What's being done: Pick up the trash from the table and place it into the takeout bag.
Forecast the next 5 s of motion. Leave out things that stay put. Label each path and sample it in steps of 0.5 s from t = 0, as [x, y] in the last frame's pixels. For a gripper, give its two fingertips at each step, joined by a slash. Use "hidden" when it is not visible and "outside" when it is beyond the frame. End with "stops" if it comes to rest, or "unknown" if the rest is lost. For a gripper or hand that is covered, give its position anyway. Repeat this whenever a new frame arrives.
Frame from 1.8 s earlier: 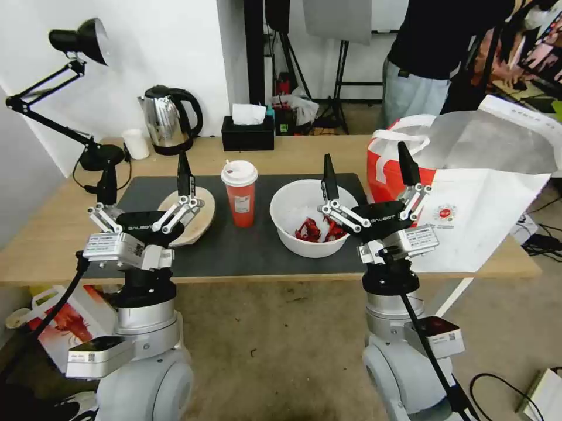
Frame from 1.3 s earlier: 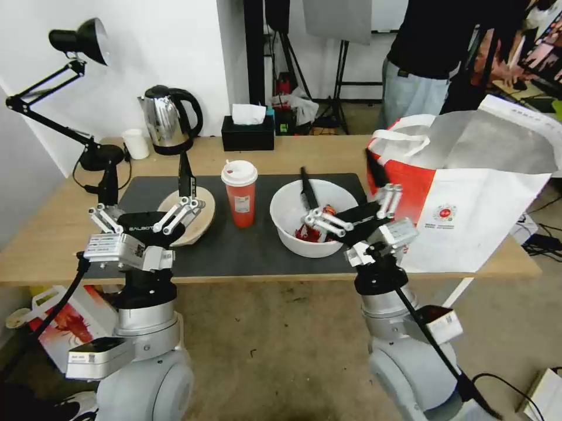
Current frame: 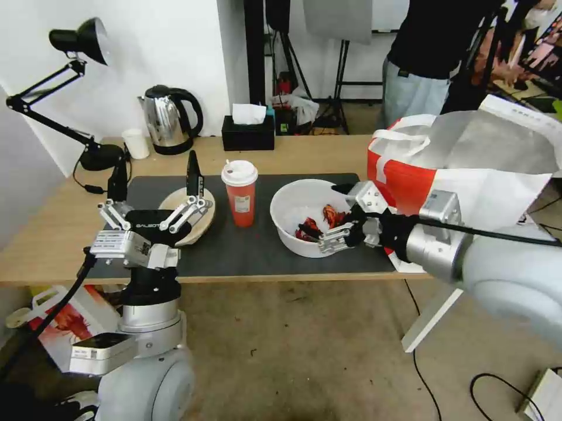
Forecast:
robot's left gripper: [125, 159]/[192, 154] [134, 159]/[199, 154] [137, 160]/[201, 155] [140, 158]/[203, 153] [142, 158]/[204, 152] [141, 157]/[203, 151] stops
robot's right gripper: [330, 187]/[297, 224] [328, 195]/[300, 230] [323, 202]/[297, 234] [319, 214]/[294, 243] [316, 217]/[294, 246] [312, 217]/[291, 247] [314, 220]/[294, 251] [314, 222]/[295, 252] [308, 223]/[291, 253] [304, 225]/[288, 254] [296, 230]/[287, 245]

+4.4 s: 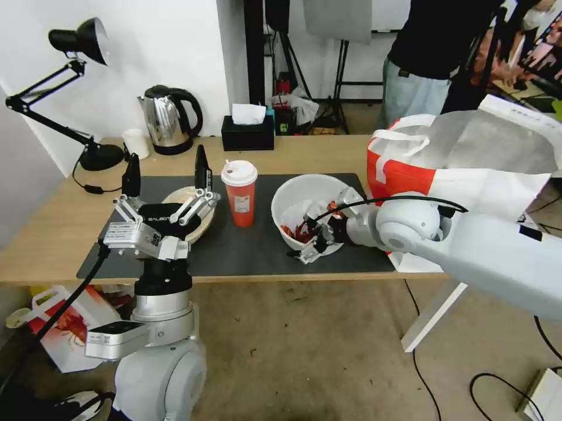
white plastic bowl with food scraps: [314, 214] [315, 212] [315, 210] [314, 200] [313, 189] [308, 146] [298, 81] [320, 25] [372, 36] [410, 60] [425, 91]
robot's left gripper: [139, 156]/[201, 148] [139, 157]/[201, 149] [142, 158]/[203, 150] [144, 159]/[205, 151] [139, 158]/[201, 150] [131, 159]/[194, 150] [124, 160]/[188, 150] [121, 161]/[185, 150] [123, 158]/[187, 148] stops
robot's right gripper: [306, 225]/[288, 254] [298, 229]/[287, 247] [289, 232]/[288, 234] [288, 230]/[288, 230] [288, 208]/[288, 209] [281, 168]/[281, 169] [261, 95]/[261, 95] [273, 10]/[273, 10] [350, 7]/[350, 7] [381, 52]/[381, 52] [394, 85]/[393, 85]

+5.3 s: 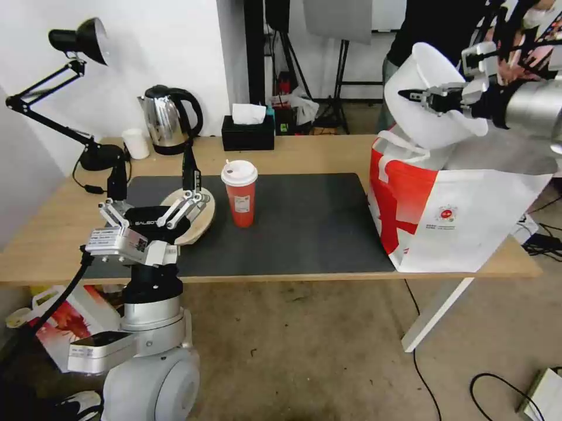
white plastic bowl with food scraps: [432, 99] [435, 116] [437, 132] [431, 143] [425, 153] [421, 159] stops
robot's left gripper: [124, 158]/[188, 148] [123, 158]/[188, 149] [123, 158]/[188, 149] [124, 159]/[189, 150] [125, 160]/[190, 151] [124, 160]/[189, 151] [122, 158]/[187, 149] [119, 157]/[185, 148] [118, 156]/[184, 147] [115, 157]/[181, 147] [109, 158]/[176, 147]
robot's right gripper: [403, 92]/[402, 93] [412, 111]/[412, 111] [409, 123]/[409, 123] [405, 137]/[401, 138] [415, 132]/[393, 136] [423, 125]/[389, 131] [430, 99]/[393, 111] [421, 119]/[385, 138] [403, 95]/[367, 111] [395, 71]/[358, 85] [321, 103]/[284, 116]

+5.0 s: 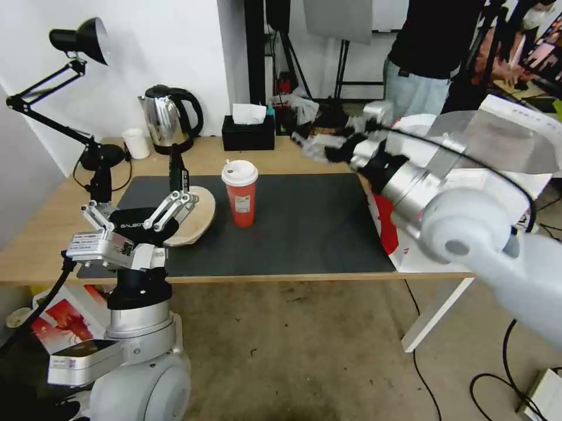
robot's left gripper: [109, 158]/[176, 147] [104, 156]/[171, 146] [104, 157]/[171, 147] [104, 157]/[171, 147] [105, 158]/[171, 147] [103, 158]/[170, 147] [100, 158]/[168, 147] stops
robot's right gripper: [321, 103]/[284, 116] [311, 165]/[274, 187] [299, 193]/[260, 219] [356, 157]/[302, 174] [370, 156]/[315, 169] [342, 163]/[291, 180] [296, 175]/[251, 200] [278, 190]/[238, 213] [266, 192]/[228, 211] [268, 189]/[232, 203] [275, 190]/[239, 204]

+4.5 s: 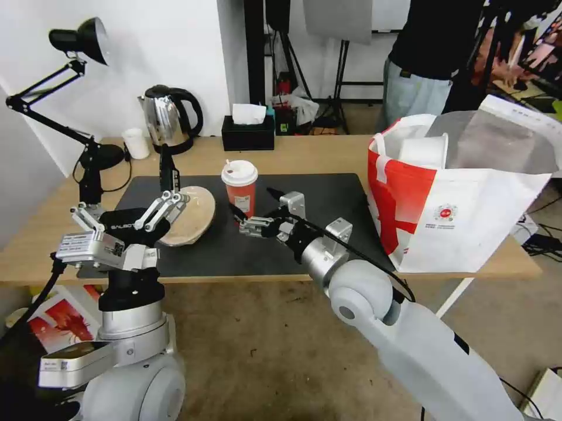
red cup with white lid: [241, 193] [241, 193] [241, 193] [241, 193] [241, 193] [241, 193] [241, 193] [241, 192] [241, 182] [250, 145] [277, 79]
robot's right gripper: [268, 189]/[232, 203] [275, 190]/[239, 204] [275, 185]/[241, 196] [274, 182]/[241, 192] [268, 185]/[236, 195] [263, 182]/[231, 192] [257, 182]/[225, 191] [250, 184]/[225, 191] [243, 185]/[232, 189] [240, 158]/[239, 158] [270, 74]/[269, 74]

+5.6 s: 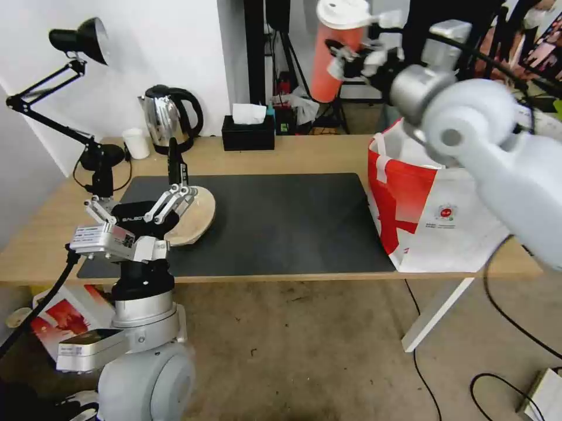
red cup with white lid: [336, 46] [400, 50] [442, 61] [484, 73] [504, 89] [482, 122] [460, 152] [451, 163] [450, 163] hidden hidden
robot's left gripper: [110, 153]/[174, 141] [113, 152]/[177, 140] [123, 151]/[185, 140] [127, 151]/[189, 141] [126, 151]/[187, 141] [122, 152]/[184, 141] [113, 151]/[178, 140] [111, 151]/[176, 140] stops
robot's right gripper: [336, 40]/[335, 41] [394, 43]/[392, 43] [452, 53]/[450, 53] [501, 68]/[499, 68] [499, 86]/[497, 87] [477, 115]/[470, 117] [480, 129]/[444, 141] [487, 126]/[438, 147] [491, 120]/[441, 142] [494, 115]/[445, 141] [502, 95]/[448, 118]

